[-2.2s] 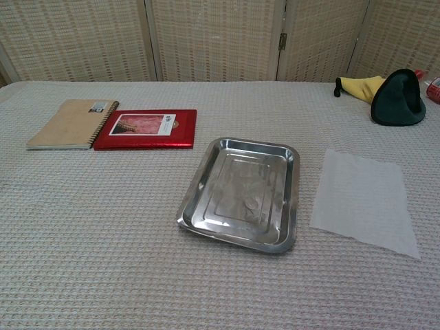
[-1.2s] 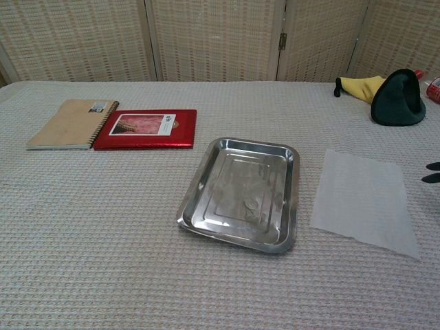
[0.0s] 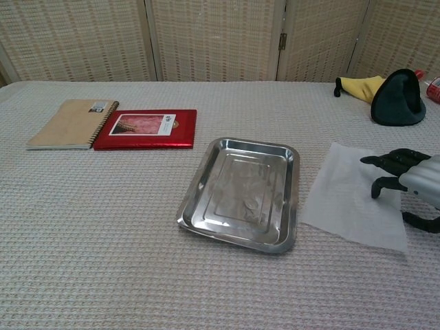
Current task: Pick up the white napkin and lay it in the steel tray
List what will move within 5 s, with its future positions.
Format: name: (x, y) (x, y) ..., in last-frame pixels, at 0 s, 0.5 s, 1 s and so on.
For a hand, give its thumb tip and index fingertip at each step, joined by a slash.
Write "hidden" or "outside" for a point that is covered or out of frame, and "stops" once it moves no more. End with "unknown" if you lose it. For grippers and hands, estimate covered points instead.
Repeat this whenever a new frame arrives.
white napkin: (357, 197) (368, 207) (372, 198) (368, 204) (366, 186) (351, 140) (295, 141) (265, 182) (256, 192) (251, 191) (250, 190)
right robot hand: (404, 216)/(375, 196) (419, 209)/(426, 205) (421, 194)/(431, 190) (418, 200)/(425, 195) (414, 181)/(421, 176) (390, 129)/(396, 124) (339, 131)/(345, 126) (309, 175)/(314, 170) (300, 184)/(305, 179) (295, 184)/(300, 179) (294, 184)/(300, 178)

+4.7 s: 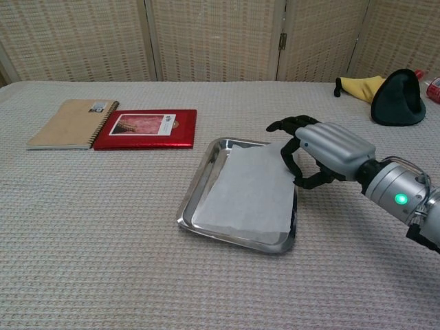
white napkin: (250, 188) (250, 190) (255, 193) (256, 193) (250, 193) (244, 193) (245, 191) (249, 189) (238, 193) stops
right robot hand: (294, 181)/(300, 177) (294, 185)/(300, 179) (300, 186)/(298, 179) (299, 181)/(264, 125) (293, 181)/(255, 126) (287, 180)/(247, 127) (288, 179)/(245, 129) (289, 177)/(243, 133) (284, 184)/(236, 143) (301, 181)/(257, 136) (319, 180)/(275, 140)

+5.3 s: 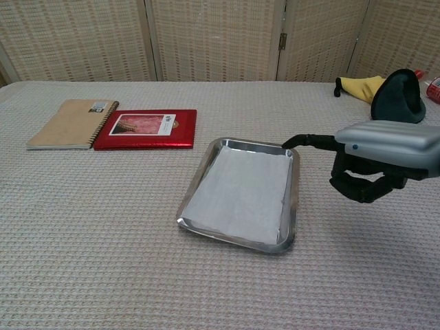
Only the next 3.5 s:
right robot hand: (331, 181)/(283, 146) (291, 193)/(247, 174) (271, 198)/(230, 179) (251, 215)/(213, 198) (253, 227)/(216, 208) (250, 196)/(212, 174) outside outside

